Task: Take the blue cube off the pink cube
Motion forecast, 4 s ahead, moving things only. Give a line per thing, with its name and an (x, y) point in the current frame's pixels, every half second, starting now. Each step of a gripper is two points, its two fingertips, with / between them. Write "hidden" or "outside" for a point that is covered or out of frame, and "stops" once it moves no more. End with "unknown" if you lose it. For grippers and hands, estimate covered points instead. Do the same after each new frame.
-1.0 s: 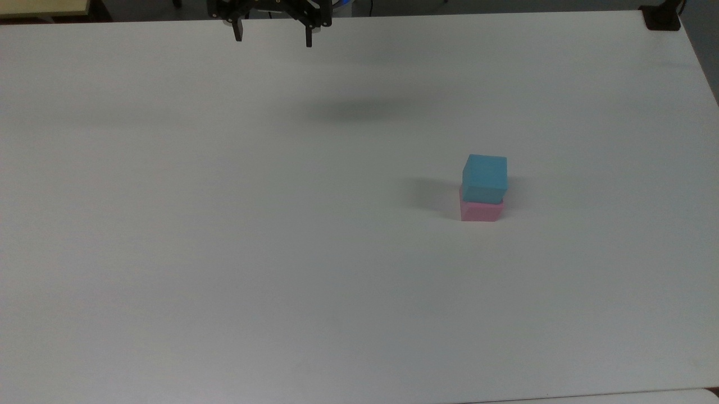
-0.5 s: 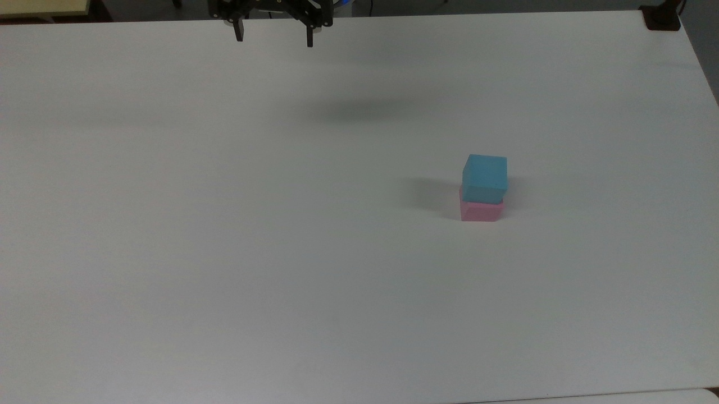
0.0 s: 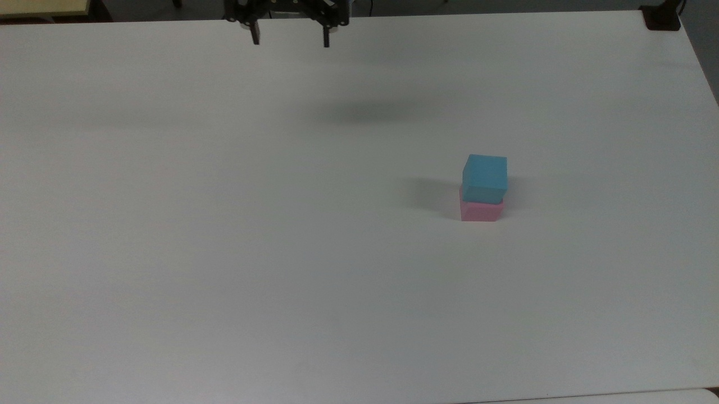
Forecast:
blue cube: (485, 178) (485, 178) (485, 178) (485, 178) (480, 178) (434, 180) (356, 209) (343, 214) (343, 214)
gripper: (261, 45)/(324, 47) (366, 86)/(428, 86) (443, 140)/(497, 142) (469, 167)/(522, 169) (470, 178)/(505, 180) (418, 179)/(452, 177) (339, 210)/(372, 207) (318, 202)/(371, 198) (257, 95)/(318, 96)

